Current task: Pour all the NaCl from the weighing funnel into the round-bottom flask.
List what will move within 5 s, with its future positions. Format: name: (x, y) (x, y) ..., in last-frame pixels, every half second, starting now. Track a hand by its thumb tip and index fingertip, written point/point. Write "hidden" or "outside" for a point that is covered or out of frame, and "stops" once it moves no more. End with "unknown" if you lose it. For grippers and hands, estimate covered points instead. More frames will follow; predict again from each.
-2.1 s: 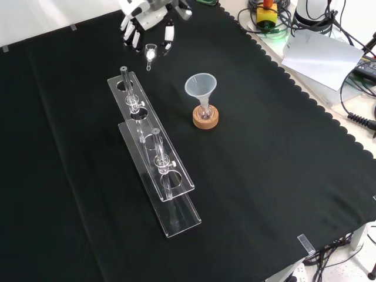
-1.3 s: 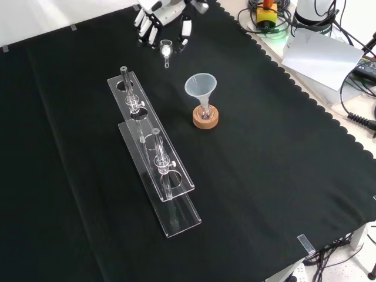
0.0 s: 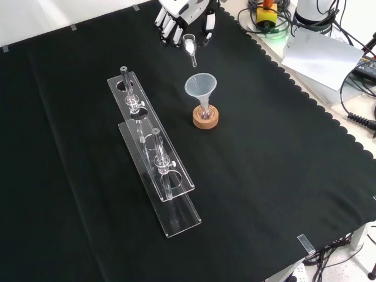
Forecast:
glass weighing funnel: (190, 48) (190, 51) (191, 52) (192, 53) (193, 55) (194, 55) (193, 55) (194, 55) (194, 55) (191, 44) (195, 49)
white five-fingered robot hand: (203, 45)/(179, 46) (203, 48)/(179, 51) (204, 48)/(179, 52) (205, 48)/(179, 54) (207, 49)/(181, 56) (207, 50)/(182, 56) (207, 49)/(181, 56) (207, 49)/(181, 56) (207, 48)/(181, 55) (205, 39)/(178, 44) (208, 43)/(182, 49)

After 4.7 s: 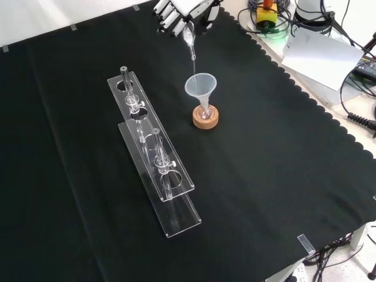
glass weighing funnel: (189, 38) (199, 56) (196, 56) (194, 56) (195, 57) (196, 58) stops
white five-fingered robot hand: (203, 33)/(176, 36) (211, 49)/(186, 57) (209, 49)/(183, 57) (207, 49)/(181, 57) (207, 49)/(182, 57) (208, 49)/(183, 59) (208, 50)/(183, 60) (208, 50)/(183, 61) stops

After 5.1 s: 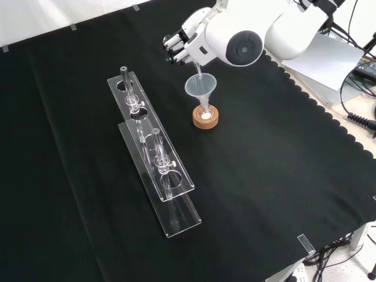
glass weighing funnel: (196, 60) (197, 60) (197, 60) (196, 61) (196, 61) (196, 61) (194, 59) (192, 59) (189, 58) (186, 56) (184, 53)
white five-fingered robot hand: (207, 51)/(183, 63) (207, 51)/(184, 64) (207, 52)/(184, 65) (207, 52)/(184, 66) (207, 52)/(184, 67) (206, 52)/(184, 66) (205, 50)/(181, 63) (203, 50)/(179, 61) (201, 50)/(176, 59) (199, 48)/(173, 55) (197, 47)/(170, 52)

